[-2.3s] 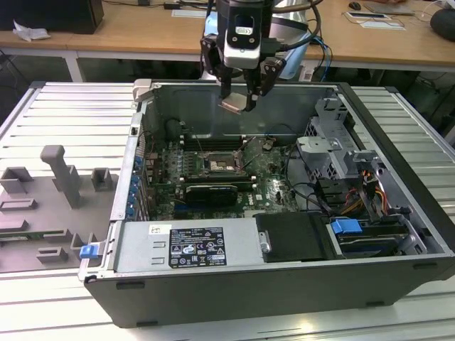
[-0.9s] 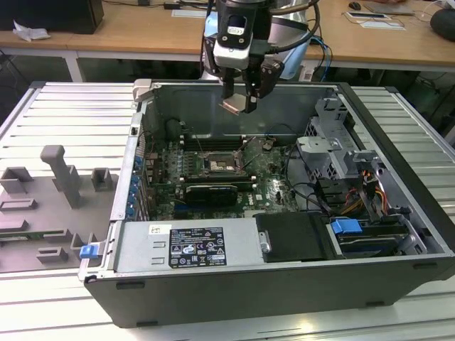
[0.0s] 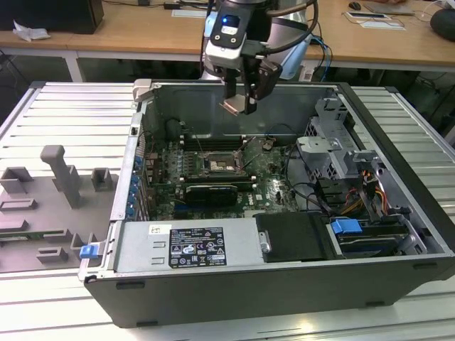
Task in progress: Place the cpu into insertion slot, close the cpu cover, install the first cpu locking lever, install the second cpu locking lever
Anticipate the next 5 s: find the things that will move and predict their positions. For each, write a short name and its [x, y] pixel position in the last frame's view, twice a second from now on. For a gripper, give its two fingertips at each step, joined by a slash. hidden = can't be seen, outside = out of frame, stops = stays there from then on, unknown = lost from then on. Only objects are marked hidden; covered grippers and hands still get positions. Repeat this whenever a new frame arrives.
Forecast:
gripper: [248, 114]/[231, 102] [248, 115]/[232, 102] [248, 116]/[233, 102] [248, 116]/[234, 103] [248, 117]/[235, 103] [247, 117]/[236, 103] [247, 118]/[236, 104] [247, 119]/[237, 104] [246, 120]/[238, 105] [246, 121]/[239, 105] [244, 123]/[239, 107]

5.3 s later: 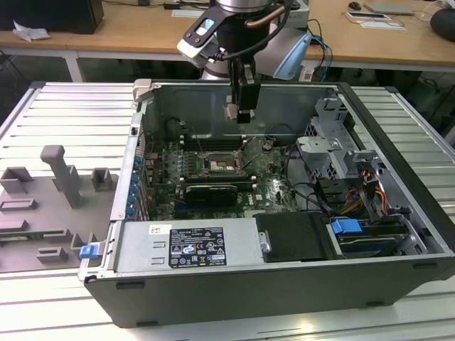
silver CPU chip: [240, 112] [239, 114] [239, 116] [239, 118] [239, 119] [238, 121] [238, 123] [238, 126] [238, 127] [237, 129] [237, 132]
gripper: [243, 124]/[238, 109] [243, 126]/[238, 110] [242, 128]/[238, 113] [242, 130]/[238, 115] [242, 131]/[238, 116] [242, 132]/[237, 117] [241, 135]/[237, 119] [241, 137]/[237, 122] [241, 139]/[237, 123] [240, 141]/[236, 125] [240, 143]/[236, 127]

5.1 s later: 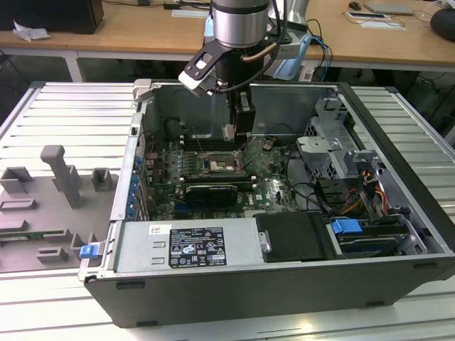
silver CPU chip: [237, 132] [237, 134] [237, 135] [236, 137] [236, 138] [236, 140] [236, 141] [235, 144] [234, 146] [229, 149] [226, 151]
gripper: [240, 143]/[236, 128] [240, 145]/[236, 129] [240, 147]/[236, 131] [239, 148]/[235, 133] [239, 149]/[235, 134] [239, 151]/[235, 135] [239, 152]/[235, 137] [239, 154]/[235, 139] [237, 158]/[234, 142] [231, 161]/[229, 145] [229, 163]/[226, 147]

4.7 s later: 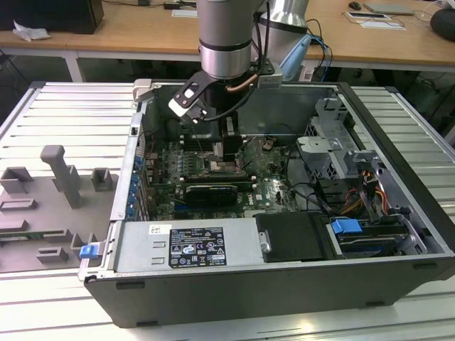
silver CPU chip: [227, 150] [226, 152] [226, 153] [226, 155] [225, 156] [224, 158] stops
gripper: [229, 162]/[226, 146] [229, 163]/[226, 148] [228, 164]/[226, 149] [227, 166]/[225, 150] [227, 168]/[225, 152] [226, 168]/[224, 153] [226, 170]/[224, 155] stops

